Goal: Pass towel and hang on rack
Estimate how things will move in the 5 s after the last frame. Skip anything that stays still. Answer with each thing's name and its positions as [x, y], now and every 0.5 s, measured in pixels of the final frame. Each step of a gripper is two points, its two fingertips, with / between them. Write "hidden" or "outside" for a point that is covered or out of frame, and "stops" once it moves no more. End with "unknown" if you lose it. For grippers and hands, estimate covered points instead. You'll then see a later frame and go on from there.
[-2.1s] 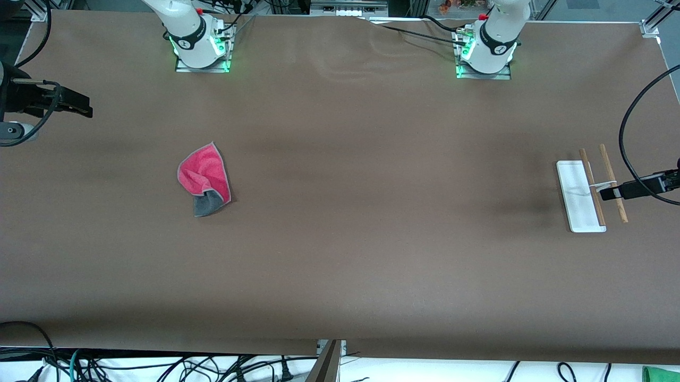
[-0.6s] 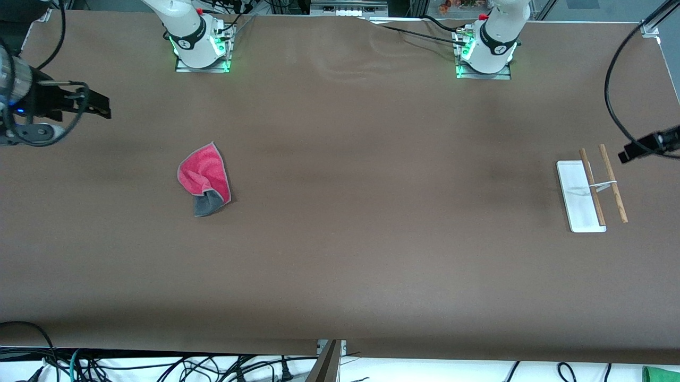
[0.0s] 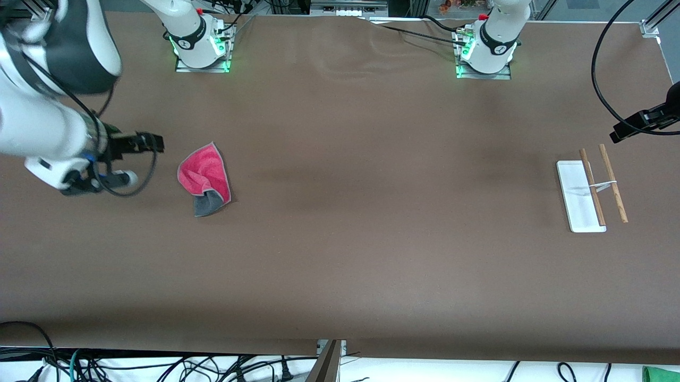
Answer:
pink and grey towel: [205, 178] [205, 178] [205, 178] [205, 178] [205, 178] [205, 178] [205, 178] [203, 177] [203, 178] [218, 182] [246, 177]
robot's left gripper: [613, 138]/[654, 125] [612, 141]/[653, 128] [603, 142]/[643, 130] [594, 140]/[636, 130] [591, 135]/[632, 129] [576, 137]/[618, 132] [545, 136]/[590, 136] [547, 129]/[593, 128] [543, 129]/[588, 129] [536, 128]/[580, 129] [510, 125]/[550, 130]
robot's right gripper: [122, 154]/[159, 148] [184, 193]/[217, 183] [208, 204]/[236, 190] [207, 212]/[231, 194] [205, 210]/[226, 190] [209, 205]/[221, 193] [209, 204]/[217, 197] [214, 197]/[214, 196] [215, 196]/[215, 196] [217, 193]/[217, 192] [228, 171]/[228, 171]

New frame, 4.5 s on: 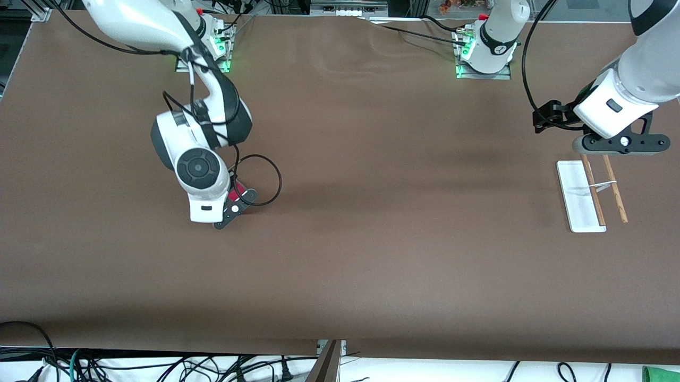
pink and grey towel: [217, 183] [244, 177] [272, 171] [301, 150] [325, 131] [342, 125] [358, 119] [360, 121] [362, 139] [397, 174] [457, 178]
robot's left gripper: [537, 128]/[581, 129] [512, 126]/[553, 130] [460, 121]/[487, 136] [427, 133]/[437, 160] [406, 139]/[402, 170] [393, 136]/[383, 168] [383, 132]/[375, 152] [378, 137]/[374, 145] [380, 144]/[380, 144] [405, 154]/[404, 155] [471, 152]/[471, 153]
robot's right gripper: [217, 193]/[217, 193] [227, 172]/[227, 172] [254, 147]/[254, 146] [295, 120]/[295, 119] [341, 92]/[342, 91] [361, 83]/[361, 82] [363, 84]/[363, 84] [367, 89]/[367, 88] [363, 97]/[369, 87] [328, 116]/[354, 83] [226, 159]/[262, 135]

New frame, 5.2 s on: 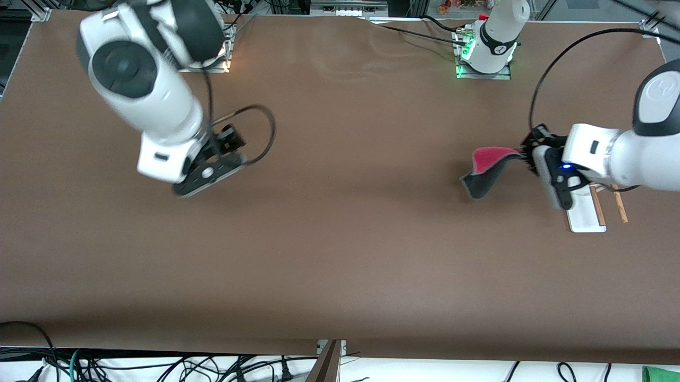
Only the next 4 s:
pink and grey towel: [488, 170] [561, 178] [572, 181] [583, 183] [593, 186] stops
robot's left gripper: [512, 153]/[512, 154] [585, 150]/[585, 150] [627, 162]/[628, 162] [659, 169]/[661, 169] [660, 178]/outside [658, 177]/outside [579, 169]/[618, 172] [540, 136]/[582, 141] unknown
robot's right gripper: [197, 173]/[234, 155] [138, 175]/[176, 167] [71, 153]/[114, 152] [65, 133]/[104, 137] [72, 130]/[111, 134] [68, 131]/[107, 134] [55, 130]/[95, 133] [44, 121]/[86, 124] unknown

